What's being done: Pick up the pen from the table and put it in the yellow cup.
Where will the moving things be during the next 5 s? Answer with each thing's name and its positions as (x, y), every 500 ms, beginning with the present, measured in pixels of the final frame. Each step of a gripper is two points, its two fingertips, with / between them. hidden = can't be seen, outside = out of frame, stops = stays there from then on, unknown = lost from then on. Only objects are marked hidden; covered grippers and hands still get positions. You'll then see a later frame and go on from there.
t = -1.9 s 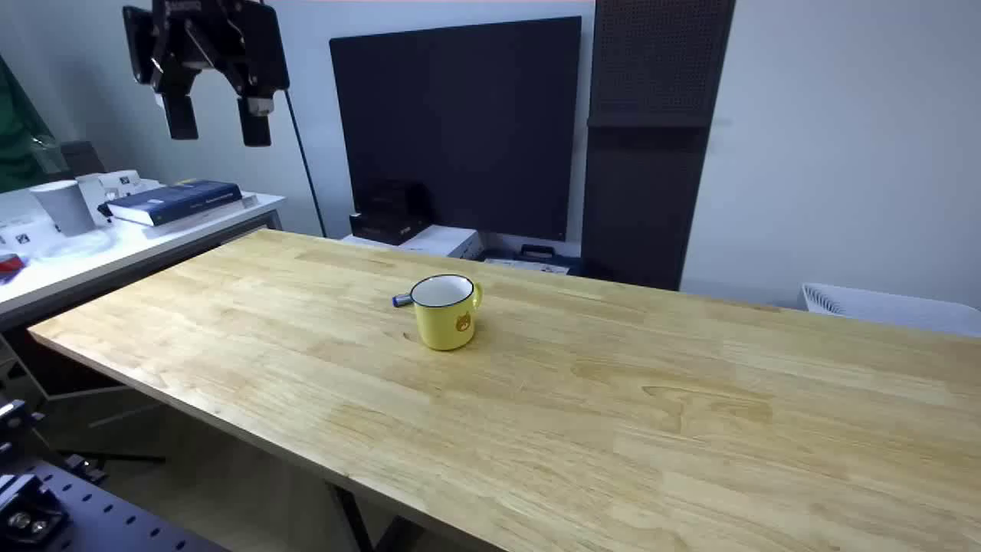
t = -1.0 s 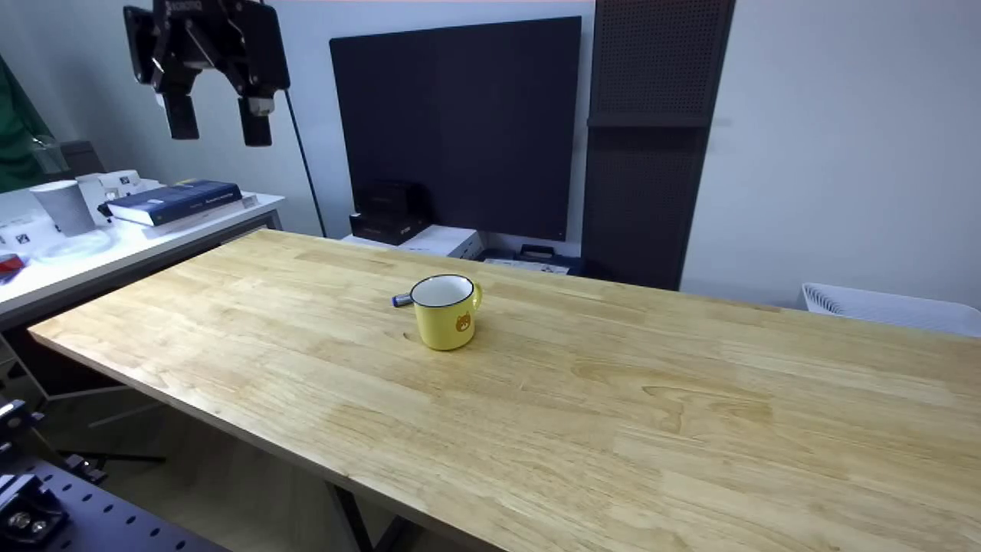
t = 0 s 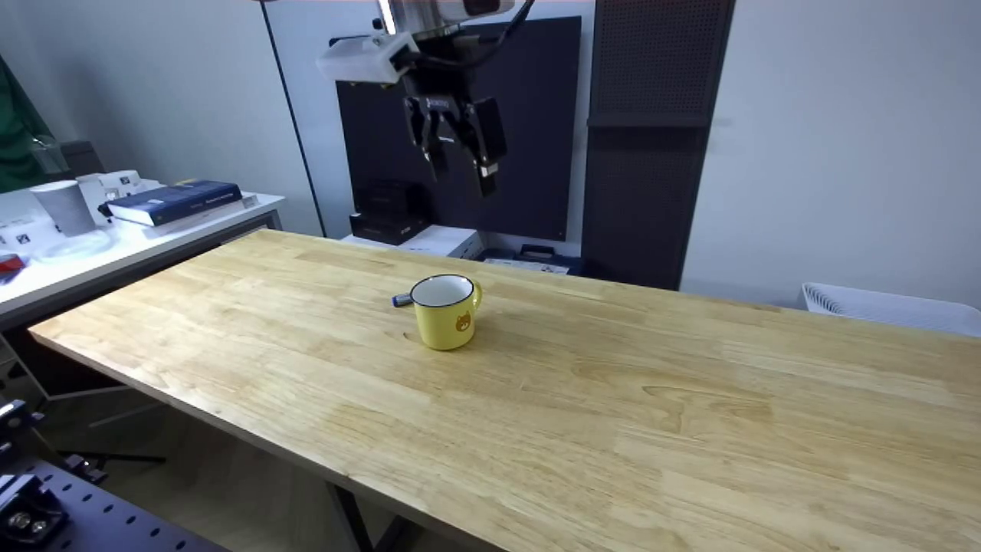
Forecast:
blue marker pen: (423, 293) (423, 293) (423, 293) (423, 293) (423, 293) (423, 293) (423, 293) (423, 293) (423, 293) (423, 292) (409, 277)
gripper: (489, 191)/(446, 179) (480, 197)/(438, 183) (435, 231)/(404, 214) (439, 232)/(408, 214) (422, 254)/(400, 234) (411, 263)/(392, 244) (407, 282)/(388, 262) (410, 299)/(392, 279) (419, 307)/(403, 289) (422, 306)/(415, 299) (408, 291)/(403, 286)

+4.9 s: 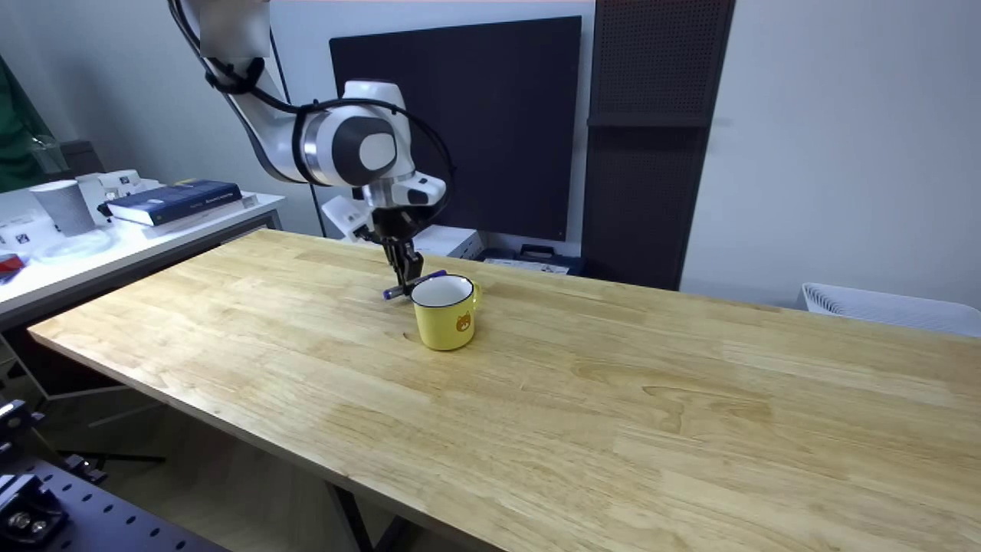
blue marker pen: (415, 284) (369, 235) (358, 214) (349, 196) (374, 207) (382, 218) (392, 245) (383, 249) (376, 247) (374, 243) (376, 256)
gripper: (411, 294)/(407, 290) (365, 244)/(361, 239) (325, 193)/(322, 188) (338, 202)/(335, 197) (369, 218)/(363, 213) (377, 229)/(369, 222) (389, 257)/(381, 250) (387, 261)/(379, 254) (365, 260)/(360, 252) (373, 249)/(371, 239) (365, 266)/(364, 255)

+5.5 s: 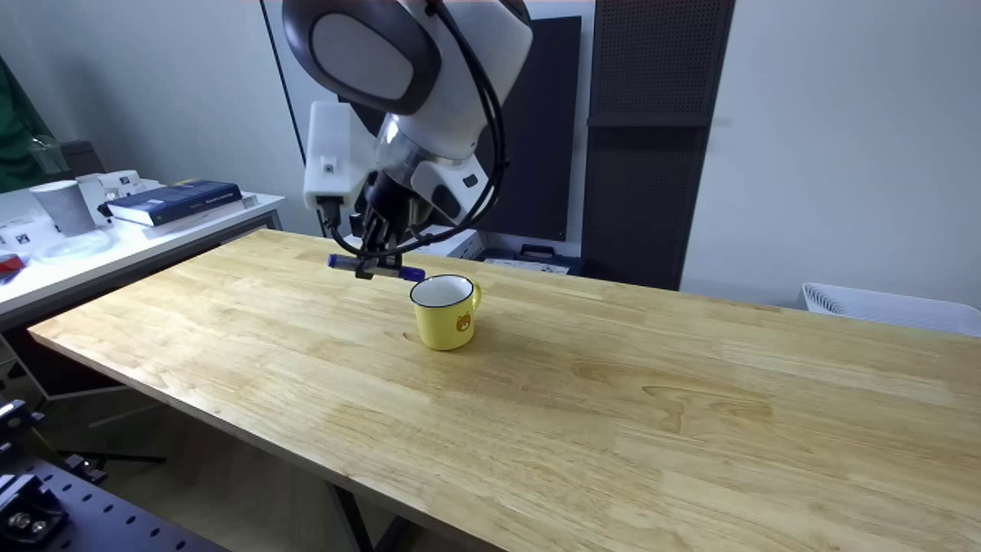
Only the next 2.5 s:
blue marker pen: (377, 268) (389, 272) (408, 273) (424, 291) (435, 304) (435, 305)
gripper: (365, 277)/(364, 266) (377, 280)/(377, 269) (396, 282)/(396, 270) (407, 288)/(407, 272) (418, 288)/(414, 248) (433, 284)/(416, 244)

